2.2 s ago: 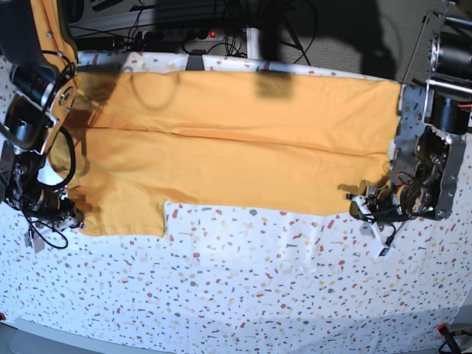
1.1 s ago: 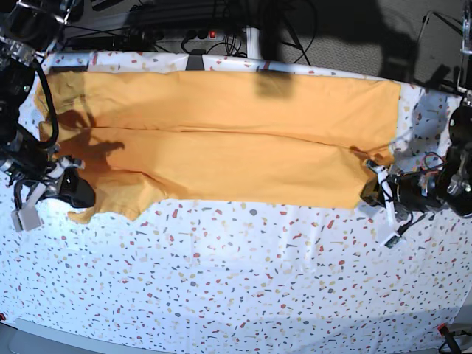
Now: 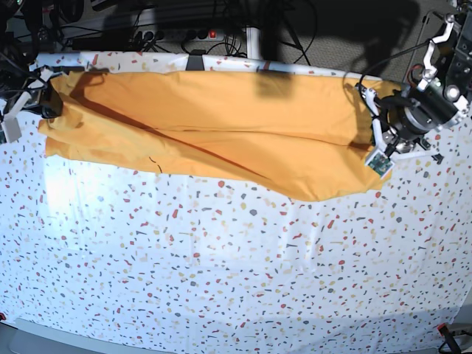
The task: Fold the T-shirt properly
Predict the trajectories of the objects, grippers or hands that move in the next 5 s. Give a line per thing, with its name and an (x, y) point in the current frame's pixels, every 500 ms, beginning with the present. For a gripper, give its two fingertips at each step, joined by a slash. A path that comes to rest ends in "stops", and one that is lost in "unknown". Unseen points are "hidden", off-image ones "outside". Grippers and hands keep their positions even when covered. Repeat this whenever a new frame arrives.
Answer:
robot's left gripper: (374, 143)/(374, 142) (374, 144)/(373, 144) (367, 167)/(362, 163) (368, 201)/(358, 193) (346, 185)/(337, 176) (346, 202)/(338, 192) (352, 234)/(343, 224) (373, 191)/(365, 177) (366, 174)/(360, 164) (378, 175)/(378, 175) (384, 130)/(384, 129)
robot's right gripper: (59, 123)/(59, 123) (43, 123)/(42, 124) (54, 120)/(34, 127) (64, 126)/(45, 133) stops

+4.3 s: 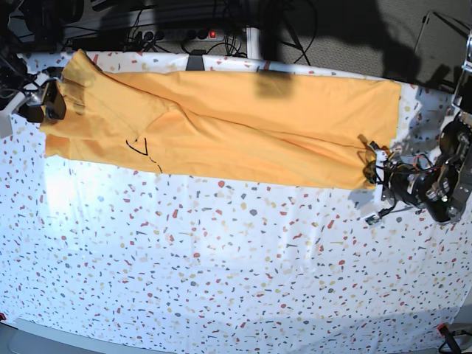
orange T-shirt: (220, 126) (223, 124) (226, 121) (226, 121) (226, 121) (226, 121) (226, 121) (226, 121) (226, 121) (226, 121) (230, 119)
robot's left gripper: (368, 170)/(367, 170) (391, 152)/(391, 151) (407, 141)/(399, 124) (469, 205)/(457, 193) (372, 178)/(363, 161) (367, 140)/(359, 127) (388, 152)/(380, 139) (372, 161)/(361, 149) (377, 154)/(366, 141) (367, 154)/(367, 153) (388, 117)/(388, 116)
robot's right gripper: (65, 123)/(46, 130) (65, 123)/(46, 129) (65, 123)/(46, 129) (62, 138)/(42, 144) (60, 144)/(40, 150) stops

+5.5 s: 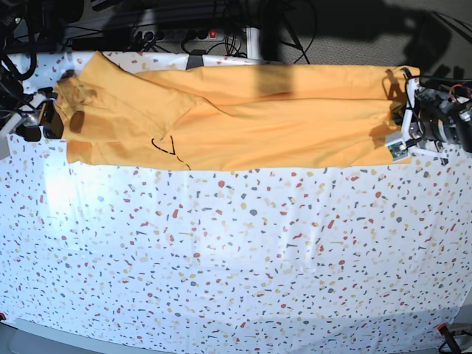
orange T-shirt: (234, 117) (234, 117) (234, 117) (234, 117) (232, 129) (230, 149) (227, 169) (226, 173) stops
robot's left gripper: (394, 114)/(394, 114) (409, 115)/(397, 93) (392, 183)/(375, 162) (361, 148)/(341, 134) (353, 150)/(334, 136) (345, 185)/(327, 173) (349, 198)/(331, 186) stops
robot's right gripper: (60, 143)/(41, 149) (60, 145)/(40, 151) (51, 188)/(31, 193) (87, 172)/(69, 172) (124, 159)/(107, 160) (116, 196)/(99, 195) (93, 221)/(77, 221) (100, 159)/(86, 168) (107, 149)/(97, 159) (102, 155)/(101, 156) (96, 200)/(95, 200)

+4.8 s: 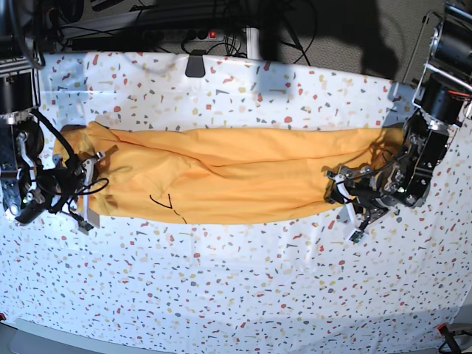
orange T-shirt: (226, 173) (226, 174) (231, 175) (235, 177) (237, 177) (237, 177) (237, 177) (236, 177) (231, 177) (207, 181) (194, 181)
robot's left gripper: (349, 196)/(331, 185) (349, 196)/(331, 185) (354, 204)/(336, 192) (377, 255)/(357, 242) (411, 216)/(391, 208) (410, 216)/(392, 214) (408, 179)/(392, 181) (386, 175)/(381, 176) (376, 186)/(374, 186) (295, 216)/(293, 216) (243, 207)/(240, 206)
robot's right gripper: (99, 179)/(98, 179) (86, 223)/(85, 223) (97, 217)/(78, 233) (119, 223)/(100, 239) (135, 218)/(117, 232) (124, 198)/(102, 204) (138, 129)/(112, 140) stops

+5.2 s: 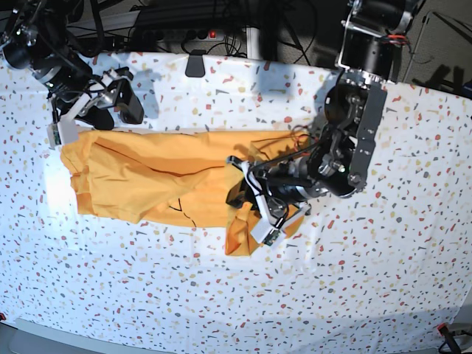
orange T-shirt: (190, 181) (187, 178) (187, 178) (187, 178) (188, 178) (195, 179) (221, 185) (258, 193) (277, 192) (281, 188) (281, 187)
robot's left gripper: (234, 201)/(231, 200) (231, 212)/(212, 200) (231, 219)/(212, 207) (237, 215)/(218, 202) (246, 210)/(228, 196) (254, 183)/(236, 169) (260, 190)/(241, 176) (325, 214)/(305, 201) (360, 170)/(341, 158) (391, 180)/(372, 167) (416, 211)/(395, 201)
robot's right gripper: (140, 127)/(114, 138) (139, 129)/(113, 140) (53, 178)/(32, 177) (73, 197)/(56, 193) (91, 191)/(77, 184) (95, 181)/(93, 181) (139, 229)/(138, 229) (215, 263)/(215, 262) (278, 253)/(277, 252) (296, 259)/(291, 254) (290, 284)/(277, 281)

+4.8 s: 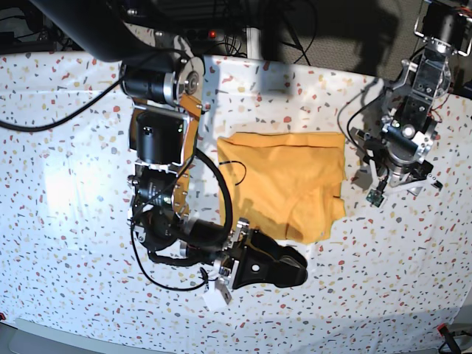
orange T-shirt: (281, 187) (281, 187) (281, 187) (285, 183) (289, 173) (288, 171) stops
robot's left gripper: (401, 186)/(382, 173) (367, 226)/(341, 215) (318, 157)/(296, 149) (345, 174)/(325, 165) (351, 191)/(332, 181) (345, 195)/(325, 186) (378, 194)/(358, 188) (416, 165)/(398, 164) (428, 113)/(409, 108) (402, 36)/(385, 30) (376, 2)/(361, 1)
robot's right gripper: (290, 288)/(289, 282) (257, 294)/(236, 297) (251, 241)/(233, 247) (248, 196)/(234, 199) (252, 147)/(237, 155) (282, 133)/(267, 144) (237, 176)/(221, 182) (197, 160)/(179, 167) (204, 65)/(186, 76) (204, 13)/(187, 21) outside

